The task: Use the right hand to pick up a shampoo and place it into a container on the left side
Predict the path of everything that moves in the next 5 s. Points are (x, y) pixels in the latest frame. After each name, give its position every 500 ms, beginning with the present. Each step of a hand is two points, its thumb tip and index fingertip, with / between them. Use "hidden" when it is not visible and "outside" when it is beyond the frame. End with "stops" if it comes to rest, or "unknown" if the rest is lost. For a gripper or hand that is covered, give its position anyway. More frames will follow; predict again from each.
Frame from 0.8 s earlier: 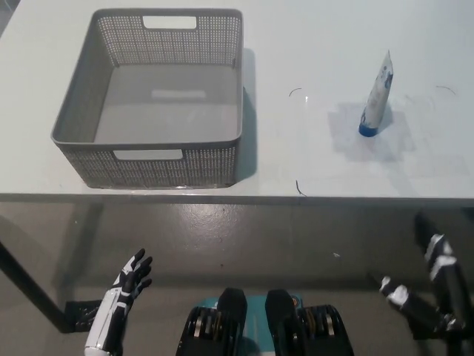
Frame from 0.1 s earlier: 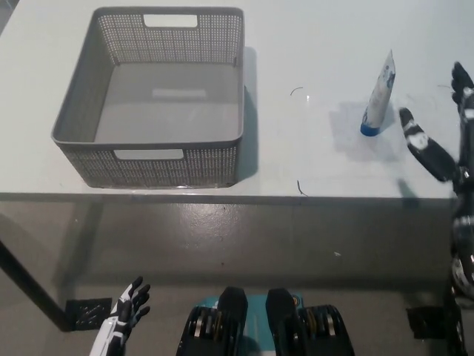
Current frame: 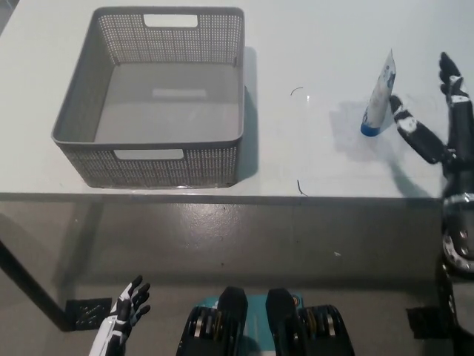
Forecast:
white shampoo tube with blue cap: (378, 96) (378, 96) (378, 96) (386, 96) (398, 81) (379, 42) (279, 7) (199, 22) (208, 45) (199, 120) (194, 133)
left robot hand: (127, 300)/(141, 276) (127, 300)/(142, 276) (128, 298)/(144, 274) (132, 296)/(149, 271) (135, 294)/(154, 270) (136, 293)/(155, 269) (141, 291)/(161, 268) (151, 288)/(172, 266) (161, 281)/(183, 260) (164, 279)/(188, 259) (168, 277)/(191, 258)
right robot hand: (393, 96)/(444, 53) (378, 93)/(415, 66) (367, 93)/(395, 78) (370, 99)/(386, 87) (374, 94)/(379, 78) (352, 58)/(362, 39) (253, 7)/(266, 0) (174, 18)/(176, 8) (190, 43)/(198, 26) (185, 46)/(214, 16) (194, 17)/(244, 3)

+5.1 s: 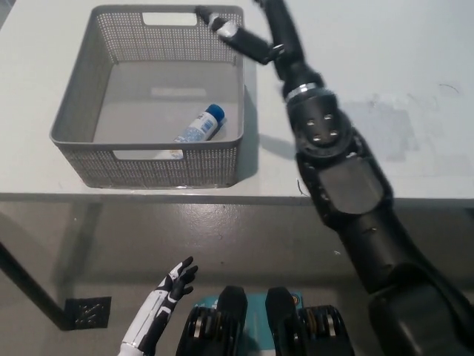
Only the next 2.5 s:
left robot hand: (168, 277)/(192, 257) (164, 284)/(188, 264) (156, 281)/(179, 261) (151, 277)/(171, 256) (149, 275)/(168, 254) (147, 274)/(169, 254)
right robot hand: (197, 9)/(252, 0) (314, 112)/(370, 63) (373, 263)/(421, 209) (382, 329)/(421, 281) stops

